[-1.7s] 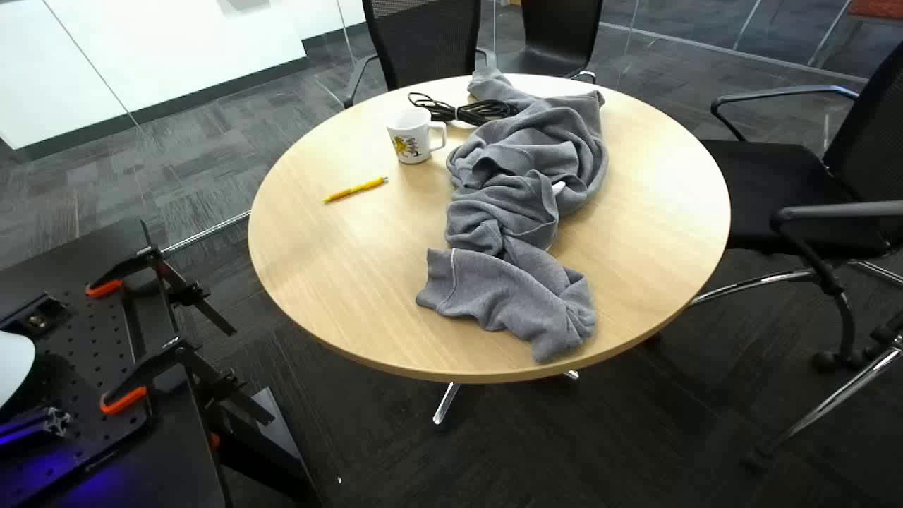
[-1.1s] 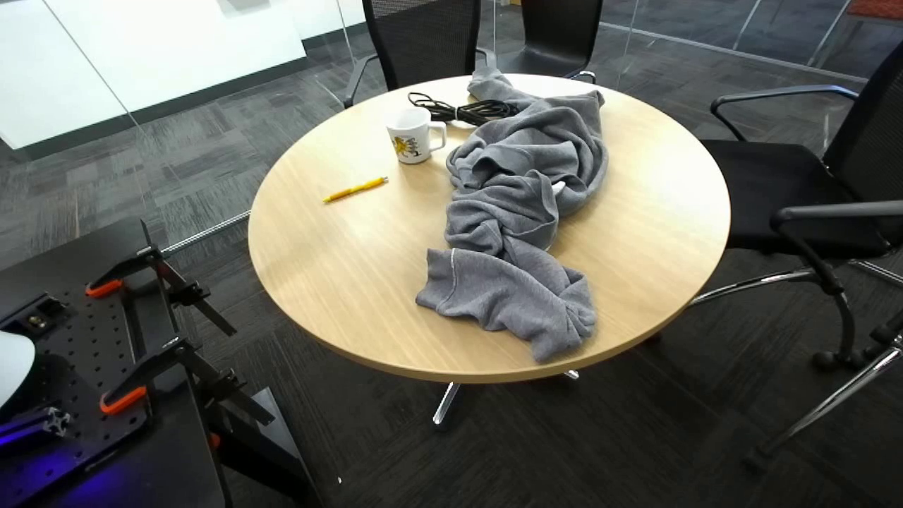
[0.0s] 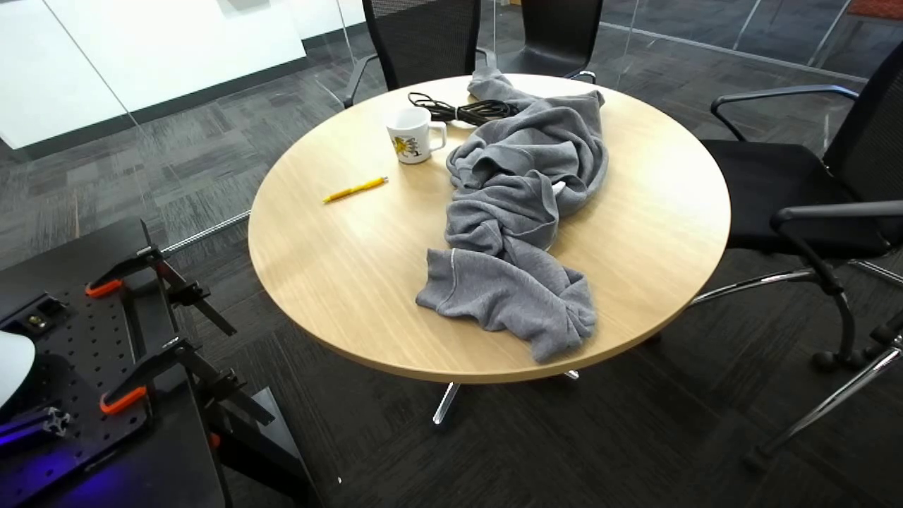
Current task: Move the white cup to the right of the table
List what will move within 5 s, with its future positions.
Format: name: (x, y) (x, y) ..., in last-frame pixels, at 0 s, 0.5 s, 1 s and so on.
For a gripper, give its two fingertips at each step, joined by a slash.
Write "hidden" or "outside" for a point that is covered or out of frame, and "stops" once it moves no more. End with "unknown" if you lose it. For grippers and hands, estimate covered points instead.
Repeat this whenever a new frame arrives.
gripper: outside outside (318, 7)/outside (344, 52)/(355, 30) (352, 96)/(366, 72) (355, 109)/(369, 85) (362, 117)/(376, 93) (384, 132)/(393, 109) (392, 141)/(398, 117) (398, 149)/(402, 126) (404, 153)/(406, 134)

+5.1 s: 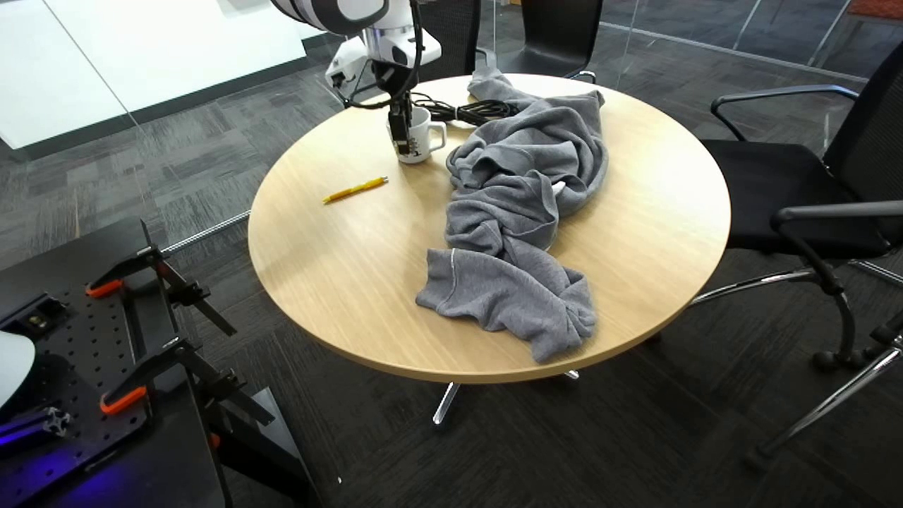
white cup with yellow print: (412, 135) (414, 134) (416, 133) (423, 136) (425, 138) (423, 140) (416, 144) (404, 155) (396, 170) (388, 186) (385, 195)
gripper: (405, 153)/(407, 137) (411, 148)/(411, 146) (412, 148)/(413, 145) (418, 151)/(419, 148) (419, 155)/(420, 152) (416, 157)/(418, 154) (408, 162)/(410, 159) (389, 173)/(392, 170) (375, 188)/(379, 184) (365, 205)/(369, 202) (363, 215)/(368, 212)

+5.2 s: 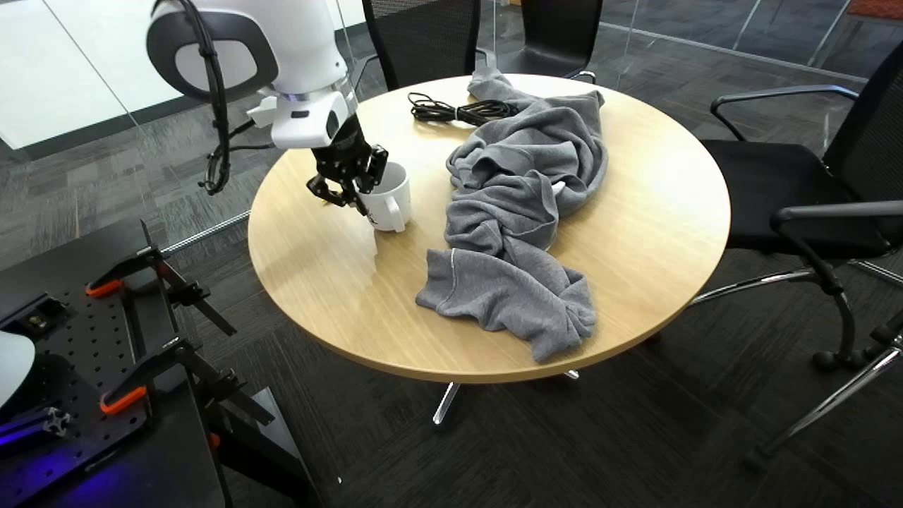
white cup with yellow print: (385, 196) (385, 185) (384, 181) (386, 174) (392, 173) (400, 175) (405, 177) stops
gripper: (364, 213)/(369, 209) (363, 202)/(368, 199) (362, 198)/(367, 195) (365, 191)/(370, 188) (371, 190)/(376, 187) (381, 191)/(386, 188) (387, 192)/(392, 189) (390, 193)/(395, 189) (391, 189)/(401, 182) (372, 188)/(399, 169) (352, 180)/(390, 153)

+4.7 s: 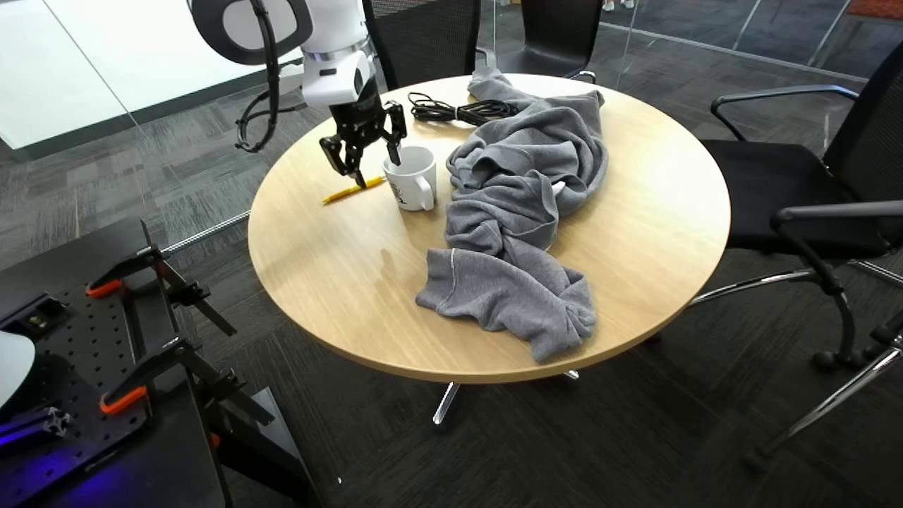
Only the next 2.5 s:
gripper: (364, 185)/(395, 164) (348, 176)/(387, 147) (337, 154)/(368, 122) (312, 129)/(337, 98) (271, 116)/(294, 92) (267, 114)/(285, 93)

